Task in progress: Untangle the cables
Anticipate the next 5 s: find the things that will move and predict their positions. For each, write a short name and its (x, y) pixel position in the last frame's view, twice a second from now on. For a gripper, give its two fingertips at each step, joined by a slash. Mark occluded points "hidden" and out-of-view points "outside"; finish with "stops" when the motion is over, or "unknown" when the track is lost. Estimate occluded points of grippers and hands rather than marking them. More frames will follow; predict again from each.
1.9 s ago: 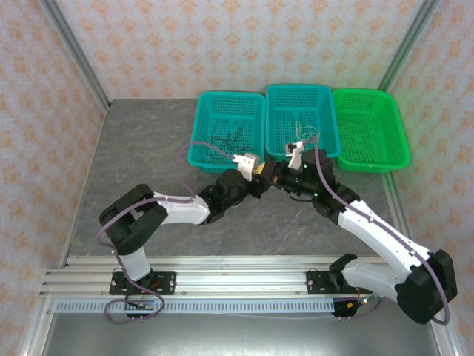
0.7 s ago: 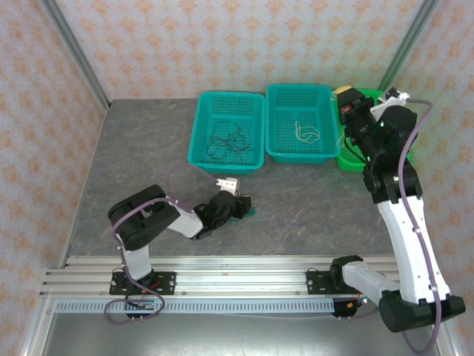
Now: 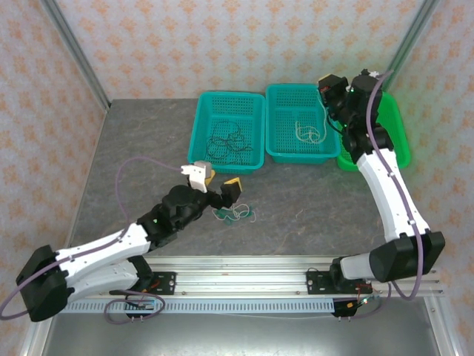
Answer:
white cable: (321, 128) (305, 138) (295, 144) stops
white cable: (237, 212) (237, 212) (237, 212) (237, 212) (239, 212) (244, 210) (248, 209) (244, 192) (234, 178) (223, 184) (237, 190)
green cable: (233, 215) (233, 215) (233, 215) (233, 215) (235, 217) (240, 221) (246, 225) (252, 221) (257, 215) stops
green cable: (239, 214) (239, 214) (239, 214) (239, 214) (240, 216) (244, 219) (247, 223) (250, 215) (253, 207) stops
robot's left gripper: (215, 172)/(238, 179) (203, 178)/(227, 185) (200, 182)/(225, 188) (208, 187)/(228, 190) (229, 200)/(241, 203) (243, 207)/(243, 207) (251, 200)/(251, 200) (253, 182)/(253, 182) (196, 158)/(196, 158) (212, 168)/(212, 168) (233, 175)/(233, 175)
robot's right gripper: (323, 79)/(323, 79) (310, 128)/(310, 128) (297, 137)/(306, 148) (293, 142)/(305, 149) (262, 191)/(275, 192) (261, 193)/(274, 193) (250, 209)/(264, 200) (243, 205)/(253, 199) (261, 201)/(272, 200) (252, 191)/(268, 177) (232, 193)/(243, 170)

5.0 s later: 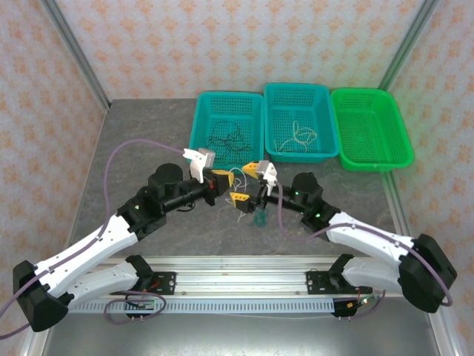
white cable: (237, 190) (251, 174) (311, 119) (303, 130) (303, 137) stops
robot's left gripper: (233, 175)/(233, 175) (231, 171)/(243, 180) (226, 171)/(241, 184) (223, 174)/(240, 182) (222, 184)/(241, 185) (235, 219)/(250, 219) (250, 223)/(255, 222) (252, 223)/(252, 223) (246, 218)/(246, 218) (239, 222)/(239, 222) (236, 224)/(236, 224)
robot's right gripper: (231, 193)/(242, 170) (236, 167)/(236, 167) (317, 107)/(317, 107) (308, 117)/(324, 131) (301, 139)/(322, 149) (276, 186)/(292, 192) (262, 203)/(278, 210) (259, 212)/(271, 216) (281, 205)/(285, 206) (286, 199)/(294, 200) (263, 207)/(279, 211)

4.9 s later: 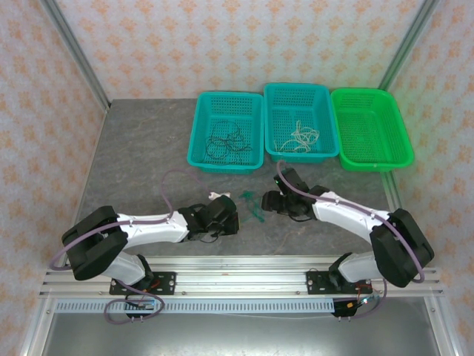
green cable: (256, 207) (256, 207) (255, 207) (270, 204) (292, 200) (289, 202) (282, 204) (275, 205) (290, 198) (300, 197) (284, 199)
green cable: (250, 202) (249, 202) (249, 202) (256, 204) (270, 205) (268, 208) (263, 214) (258, 221) (271, 208) (281, 208) (263, 214)
robot's left gripper: (236, 224)/(236, 224) (235, 223)/(235, 223) (235, 224)/(235, 224) (224, 216)/(224, 216) (184, 217)/(184, 217) (209, 208)/(223, 209) (255, 205)/(263, 208) (269, 207)/(269, 207) (236, 192)/(236, 192) (246, 200)/(250, 202) (283, 195)/(290, 202)
robot's right gripper: (266, 203)/(281, 206) (271, 203)/(281, 207) (261, 199)/(275, 205) (295, 192)/(295, 192) (351, 194)/(351, 194) (312, 189)/(312, 189) (292, 179)/(292, 179) (292, 176)/(292, 176) (343, 178)/(343, 178) (326, 178)/(326, 178) (315, 176)/(315, 176)

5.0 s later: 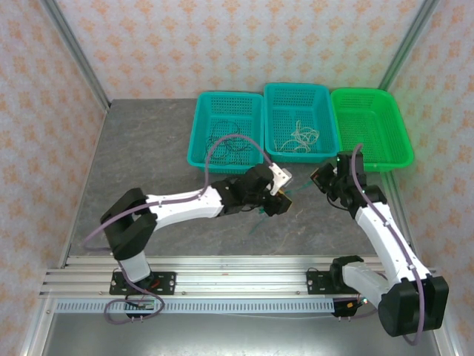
green cable: (284, 199) (284, 200) (286, 202) (287, 205) (295, 199) (314, 195) (353, 152) (366, 127) (364, 127) (358, 133) (357, 136)
green cable: (263, 214) (261, 215) (264, 218) (273, 228) (271, 215) (245, 207) (242, 211) (244, 215) (245, 210) (247, 202) (247, 196)
robot's left gripper: (283, 195)/(290, 202) (285, 197)/(291, 201) (283, 204)/(289, 209) (286, 211)/(286, 211) (281, 201)/(281, 201) (241, 198)/(242, 198) (246, 203)/(246, 203) (249, 208)/(249, 208) (249, 205)/(249, 205) (248, 201)/(248, 201) (246, 175)/(246, 175)
robot's right gripper: (316, 176)/(316, 176) (315, 182)/(315, 182) (316, 180)/(316, 180) (317, 181)/(317, 181) (332, 189)/(332, 189) (370, 193)/(370, 193) (362, 169)/(362, 169) (392, 160)/(392, 160) (412, 128)/(399, 140) (402, 125)/(392, 147) (303, 169)/(311, 176)

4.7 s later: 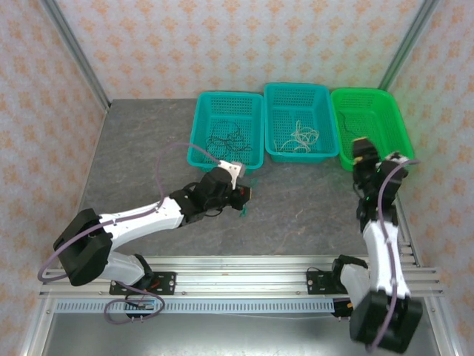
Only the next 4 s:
green cable: (247, 200) (247, 194) (246, 188) hidden hidden hidden (381, 147) stops
robot's left gripper: (249, 190)/(250, 190) (248, 172)/(248, 172) (244, 174)/(244, 174) (231, 171)/(247, 173) (239, 180)/(254, 189) (196, 175)/(220, 179) (138, 181)/(168, 177) (128, 180)/(155, 174) (137, 170)/(163, 166)
robot's right gripper: (359, 140)/(359, 155) (258, 196)/(270, 197) (239, 195)/(239, 195) (264, 171)/(264, 171) (348, 132)/(348, 132) (355, 126)/(358, 140) (338, 166)/(354, 175) (325, 169)/(349, 177) (327, 163)/(351, 172)

